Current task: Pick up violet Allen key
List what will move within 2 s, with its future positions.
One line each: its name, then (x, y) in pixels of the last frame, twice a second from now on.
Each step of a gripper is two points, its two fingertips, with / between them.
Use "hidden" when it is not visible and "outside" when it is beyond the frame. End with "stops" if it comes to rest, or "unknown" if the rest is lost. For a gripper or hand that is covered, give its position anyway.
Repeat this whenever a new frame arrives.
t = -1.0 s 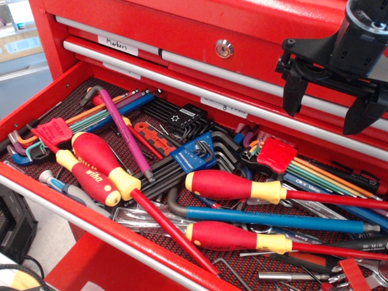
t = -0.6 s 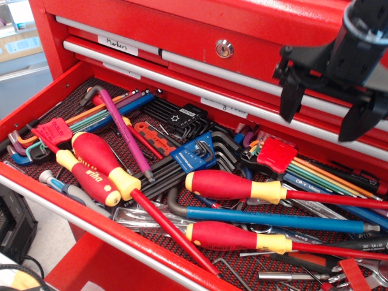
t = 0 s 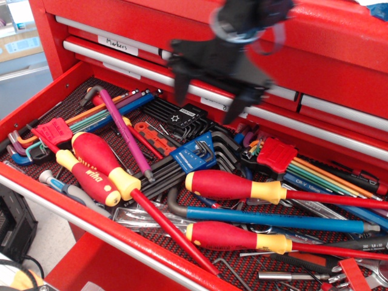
black robot gripper: (179, 104)/(226, 124) (126, 106)/(168, 121) (112, 125)/(152, 130) (106, 135)/(147, 139) (108, 145)/(138, 145)

